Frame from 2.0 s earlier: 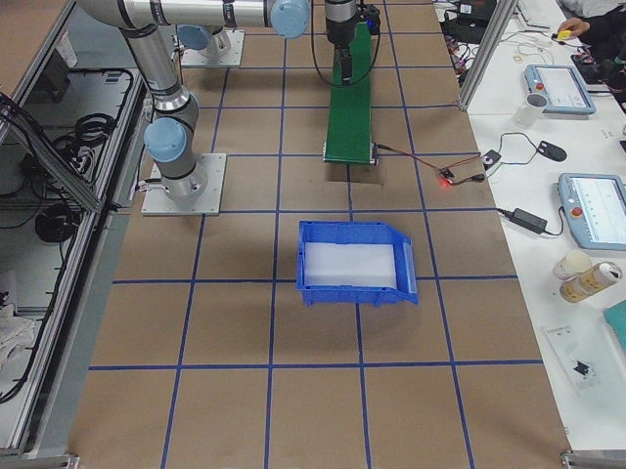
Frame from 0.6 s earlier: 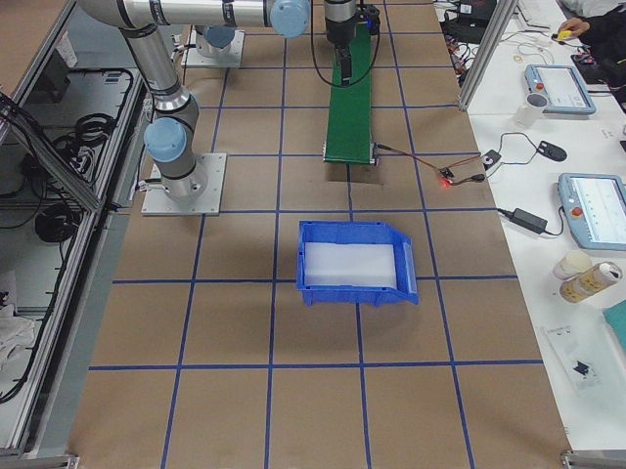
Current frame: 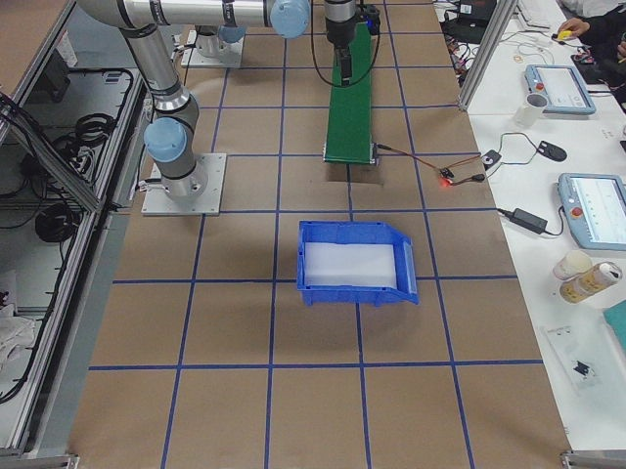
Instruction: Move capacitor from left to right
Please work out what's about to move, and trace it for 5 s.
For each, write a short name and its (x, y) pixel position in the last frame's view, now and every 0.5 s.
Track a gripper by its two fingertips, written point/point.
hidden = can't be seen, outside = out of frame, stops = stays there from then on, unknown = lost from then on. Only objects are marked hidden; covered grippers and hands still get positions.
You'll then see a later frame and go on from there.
robot's left gripper: outside outside outside outside outside outside/(320, 1) outside outside outside (356, 9)/(357, 13) (354, 22)/(355, 26)
robot's right gripper: (341, 67)/(346, 86) (341, 67)/(346, 86) (341, 67)/(346, 86) (341, 67)/(346, 87) (341, 68)/(345, 87) (341, 68)/(345, 87) (341, 68)/(345, 87) (343, 67)/(348, 86) (352, 74)/(357, 92) (357, 84)/(361, 105) (364, 101)/(368, 125)

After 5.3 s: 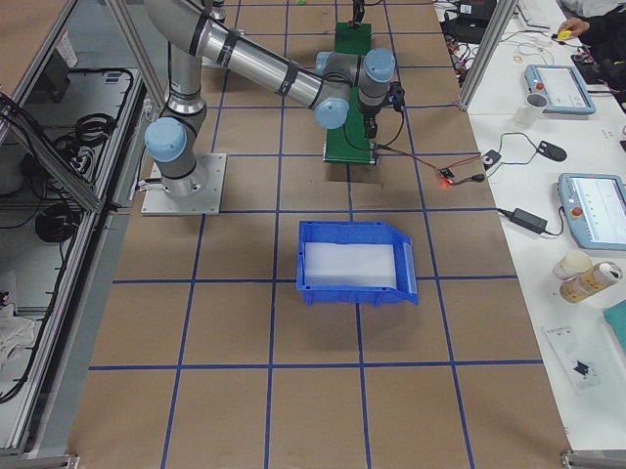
small dark cylindrical capacitor: (355, 24) (359, 29) (359, 33) (358, 37) (357, 40) (357, 45) (357, 50) (356, 57) hidden hidden hidden
robot's left gripper: (355, 27)/(356, 31) (360, 31)/(360, 35) (359, 33)/(359, 37) (358, 30)/(358, 36) (355, 25)/(356, 35) (340, 6)/(341, 18) outside/(332, 9) outside/(329, 2) stops
robot's right gripper: (363, 113)/(367, 136) (361, 115)/(366, 138) (361, 114)/(366, 138) (361, 117)/(365, 141) (359, 121)/(363, 144) (359, 123)/(362, 146) stops

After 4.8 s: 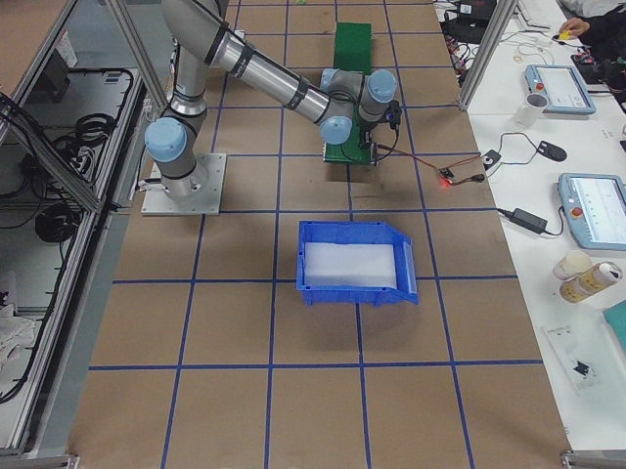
small dark cylindrical capacitor: hidden hidden hidden hidden hidden hidden hidden hidden hidden (356, 135) (362, 149)

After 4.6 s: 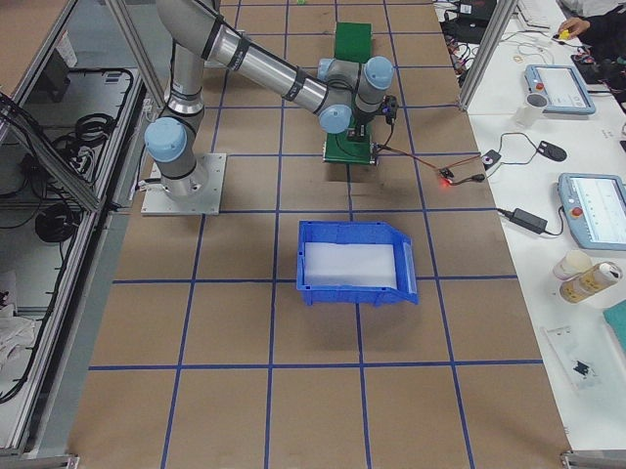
small dark cylindrical capacitor: (356, 135) (363, 151) (370, 167) (375, 190) (372, 231) (369, 270) stops
robot's right gripper: (357, 123)/(356, 141) (353, 135)/(353, 143) (364, 142)/(366, 150) (367, 190)/(373, 198) (368, 245)/(377, 252) (357, 267)/(366, 273) (352, 250)/(375, 265) (349, 179)/(372, 198) (339, 108)/(354, 128) (333, 64)/(342, 83) (329, 54)/(336, 72)

